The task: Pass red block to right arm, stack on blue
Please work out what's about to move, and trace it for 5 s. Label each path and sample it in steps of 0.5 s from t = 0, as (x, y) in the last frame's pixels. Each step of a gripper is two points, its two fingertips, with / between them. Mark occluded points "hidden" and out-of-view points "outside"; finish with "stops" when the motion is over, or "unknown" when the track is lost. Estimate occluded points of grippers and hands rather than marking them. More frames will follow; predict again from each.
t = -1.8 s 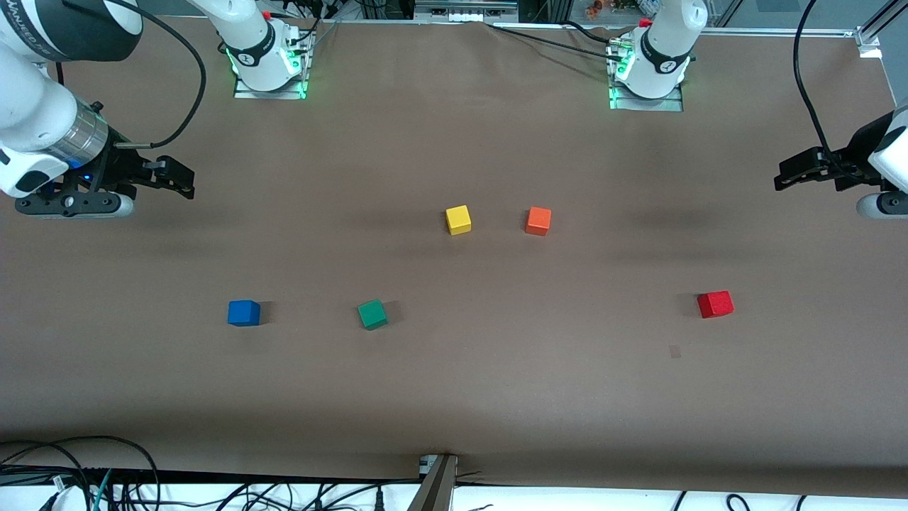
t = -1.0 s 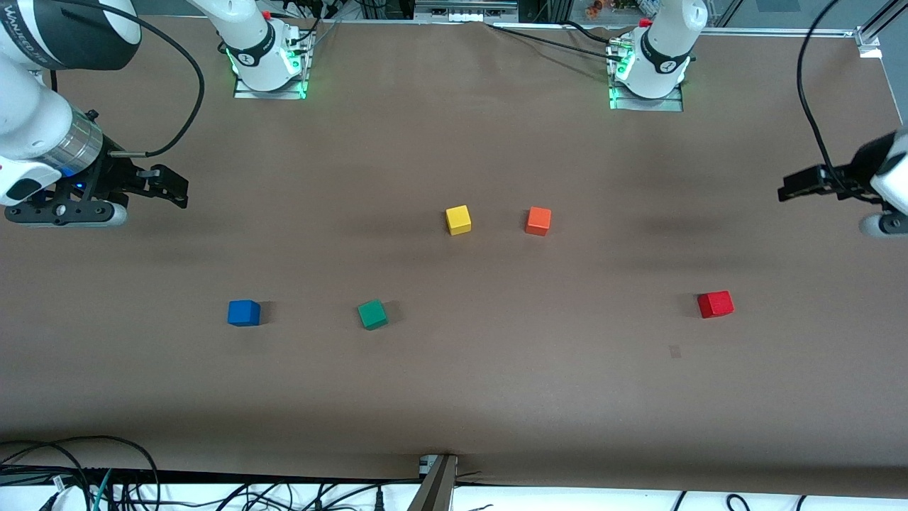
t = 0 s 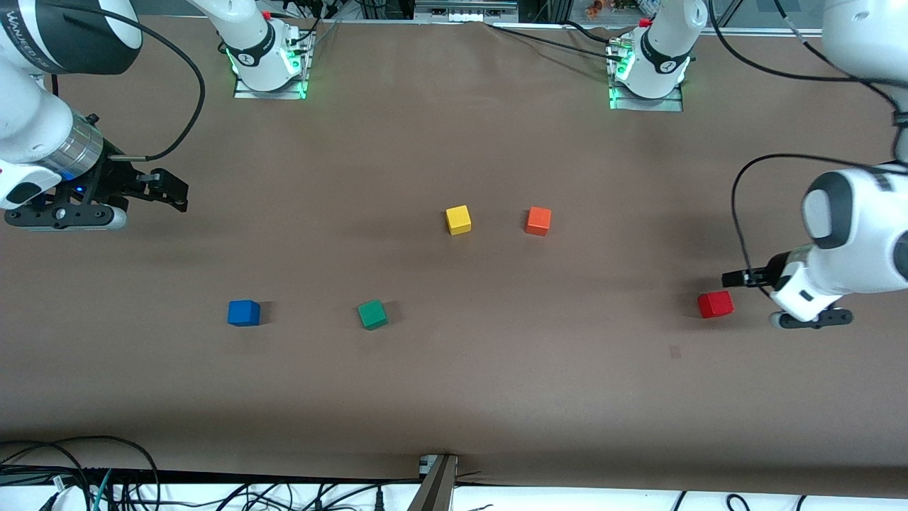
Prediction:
red block: (715, 304) (715, 304) (715, 304) (715, 304) (694, 312) (673, 320) (590, 299) (499, 268) (439, 246) (408, 248) (402, 253)
robot's left gripper: (726, 282)/(767, 279) (706, 297)/(745, 294) (701, 302)/(738, 298) (702, 304)/(735, 301) (709, 311)/(732, 309) (689, 315)/(714, 327) (574, 283)/(589, 308) (495, 247)/(507, 277) (435, 223)/(444, 256) (413, 230)/(421, 262) (404, 235)/(413, 266)

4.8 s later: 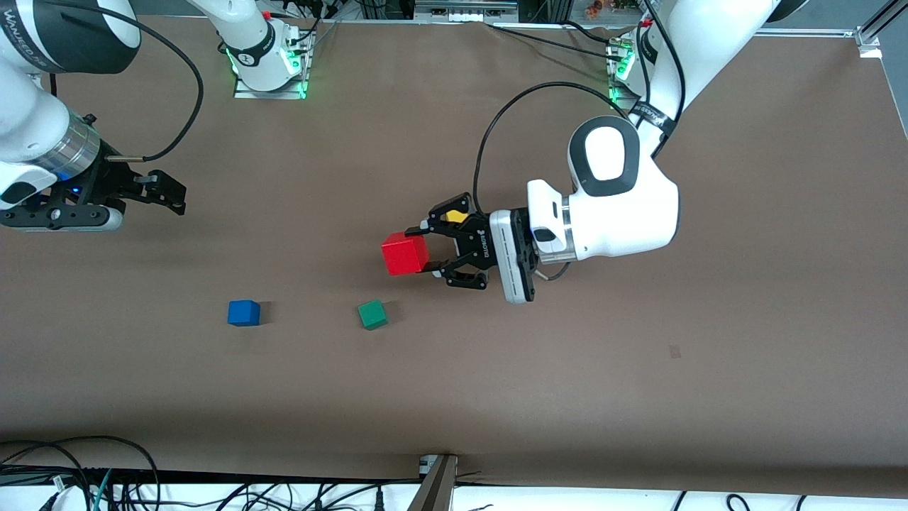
robot's left gripper: (407, 234)/(416, 266) (402, 234)/(409, 266) (399, 232)/(406, 264) (395, 228)/(402, 261) stops
robot's right gripper: (125, 210)/(180, 210) (124, 215)/(180, 214) (149, 230)/(203, 227) (188, 222)/(237, 214) (257, 223)/(292, 213) (299, 237)/(318, 236) (335, 246)/(334, 255) (361, 246)/(345, 264) (386, 240)/(370, 259) stops

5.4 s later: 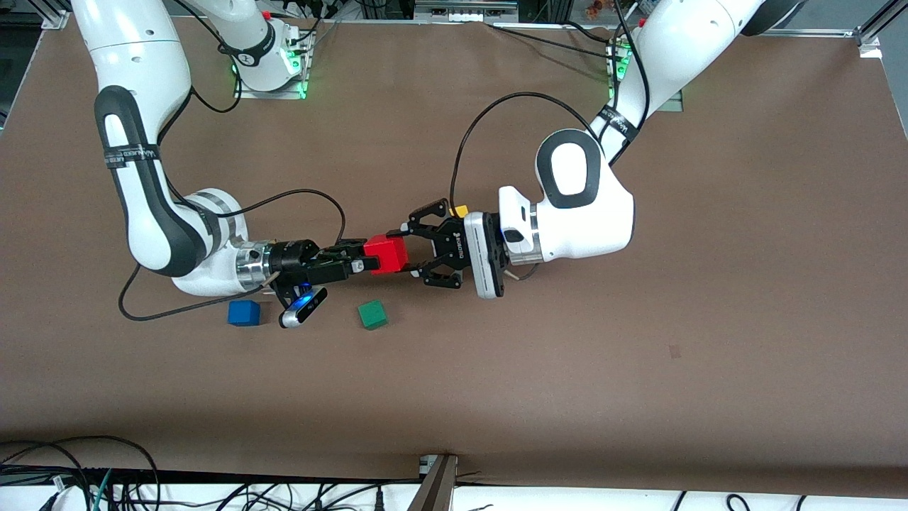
red block: (386, 254) (386, 254) (370, 258) (339, 262) (304, 254) (263, 268) (245, 278) (238, 284) (233, 298) (231, 306) (229, 309)
robot's left gripper: (388, 236)/(395, 266) (390, 232)/(399, 271) (413, 236)/(425, 284) (517, 248)/(532, 283) (629, 256)/(664, 273) (728, 251)/(784, 261) (776, 212)/(841, 212) (753, 187)/(809, 186) stops
robot's right gripper: (390, 248)/(381, 259) (390, 248)/(381, 259) (375, 253)/(368, 263) (337, 261)/(339, 265) (295, 255)/(308, 254) (250, 272)/(269, 270) (232, 281)/(254, 279) (223, 287)/(245, 284) (220, 300)/(243, 298) (219, 309)/(241, 307) (215, 312)/(238, 310)

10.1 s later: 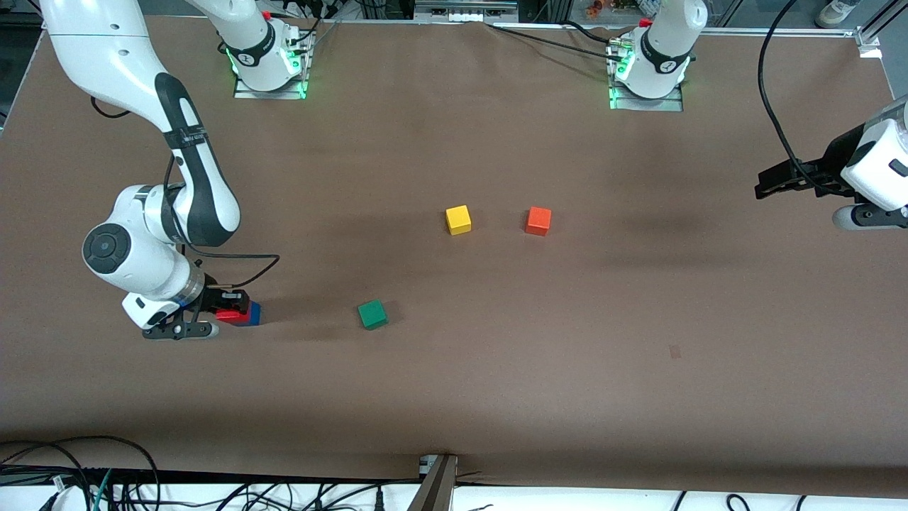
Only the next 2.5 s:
robot's right gripper: (220, 311)/(243, 310) (215, 311)/(244, 310) (201, 315)/(242, 314) (177, 304)/(221, 303) (139, 232)/(187, 231) (121, 193)/(171, 191)

